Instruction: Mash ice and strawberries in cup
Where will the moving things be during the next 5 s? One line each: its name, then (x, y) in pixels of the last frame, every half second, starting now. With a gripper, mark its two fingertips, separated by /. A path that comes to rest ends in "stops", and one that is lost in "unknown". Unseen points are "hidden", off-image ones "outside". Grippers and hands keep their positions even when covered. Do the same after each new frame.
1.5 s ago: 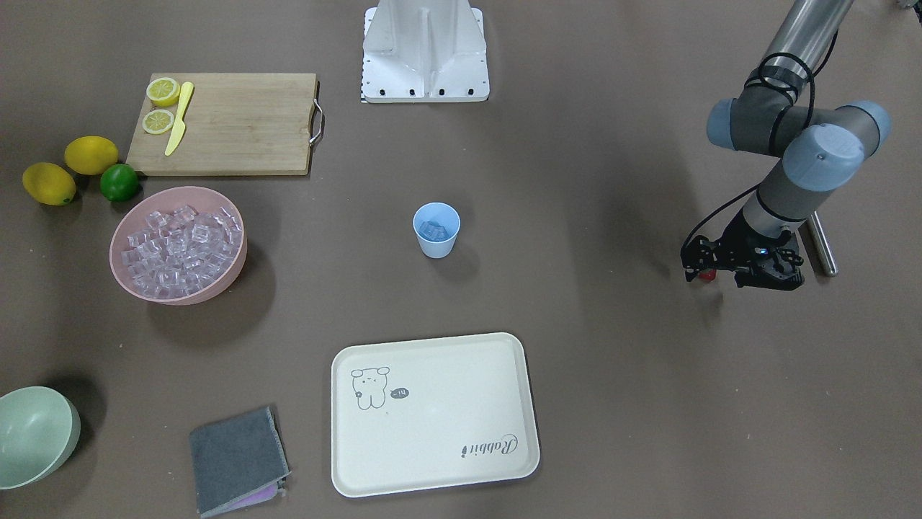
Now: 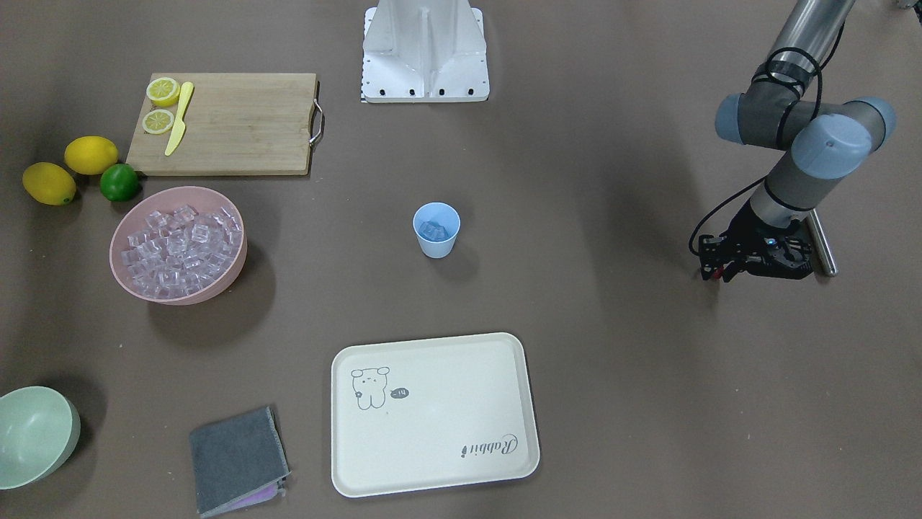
red strawberry: (717, 272) hidden hidden hidden (533, 213) (508, 209) (465, 201) (450, 211) (436, 222) (434, 225) (431, 229)
robot's left gripper: (723, 279)/(704, 276) (721, 277)/(705, 275) (707, 270)/(693, 268) (664, 253)/(647, 251) (571, 231)/(554, 230) (506, 214)/(489, 213) (471, 209)/(455, 208) (450, 228)/(434, 227) (444, 230)/(429, 229) (450, 225)/(420, 224) (503, 223)/(454, 221)

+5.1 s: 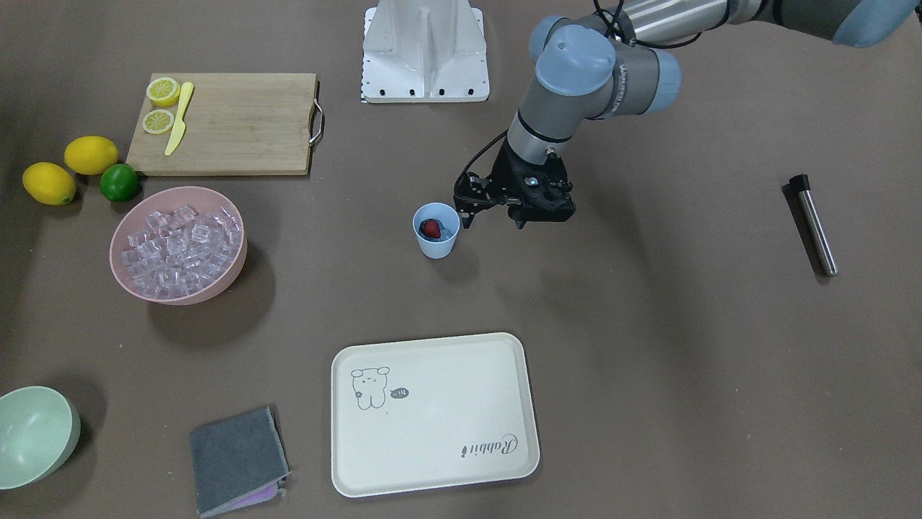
robot's left gripper: (516, 226)/(467, 225) (607, 248)/(558, 247) (734, 275)/(682, 271) (847, 292)/(795, 287) (868, 279)/(821, 275) (868, 267)/(827, 266) (857, 267)/(821, 266) (847, 264)/(813, 263) (832, 264)/(813, 263) (824, 267)/(810, 266) (816, 271)/(802, 270)

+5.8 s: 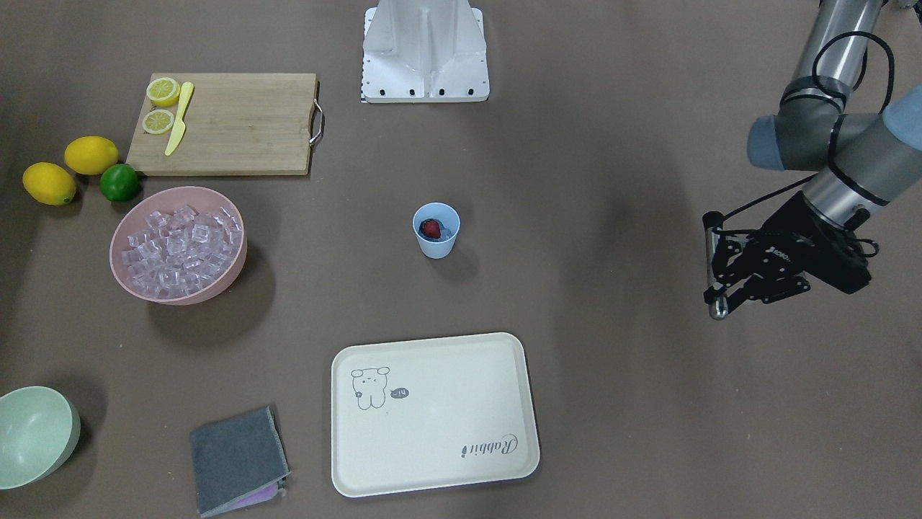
steel muddler with black tip: (715, 265) (610, 237) (505, 208) (449, 198) (438, 204) (431, 209) (426, 215) (423, 221) (422, 226) (421, 232) (421, 235)
robot's left gripper: (721, 308)/(705, 300) (580, 286)/(565, 275) (483, 234)/(469, 219) (427, 214)/(414, 195) (421, 227)/(410, 209) (419, 225)/(410, 207) (415, 229)/(405, 212) (411, 235)/(401, 218) (410, 248)/(400, 232) stops

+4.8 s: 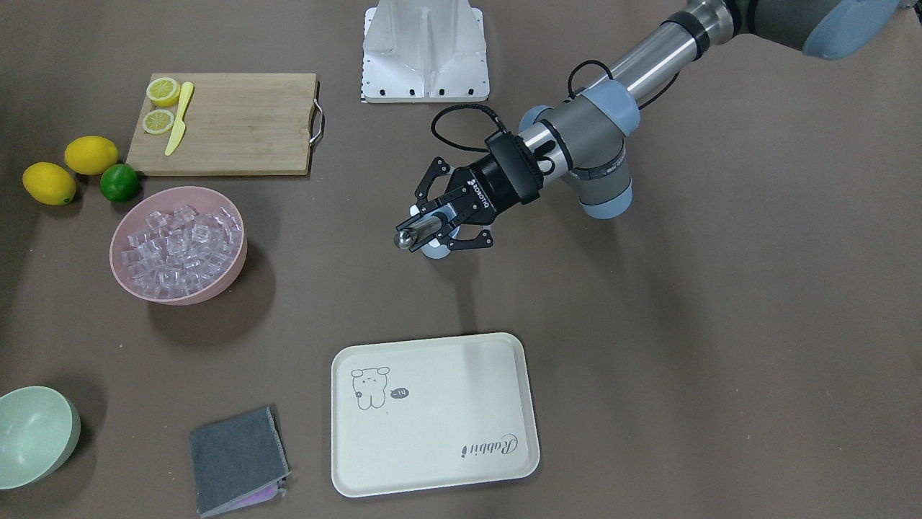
steel muddler with black tip: (421, 235) (421, 235) (421, 235) (425, 234) (433, 233) (511, 226) (636, 215) (761, 204) (825, 200) (842, 203) (856, 206)
robot's left gripper: (410, 249)/(399, 232) (411, 249)/(400, 232) (412, 248)/(401, 231) (409, 248)/(399, 232) (414, 250)/(402, 232) (503, 267)/(491, 249) (691, 278)/(678, 265) (803, 243)/(792, 235) (854, 248)/(843, 245) (871, 239)/(858, 236) (869, 246)/(856, 244)

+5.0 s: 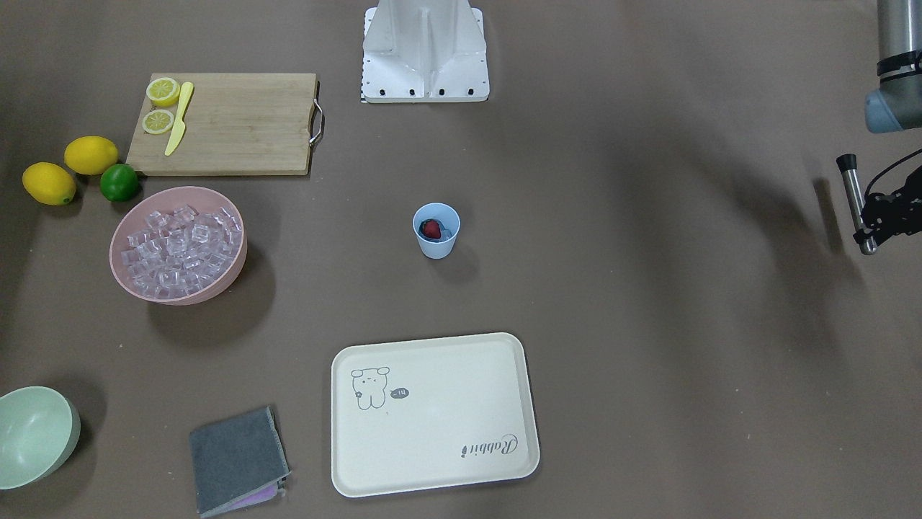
steel muddler with black tip: (857, 205) (842, 220) (827, 236) (807, 244) stops
robot's left gripper: (870, 244)/(857, 241) (858, 269)/(845, 266) (841, 277)/(827, 275) (851, 280)/(815, 275) (886, 288)/(845, 282) outside outside outside outside outside outside

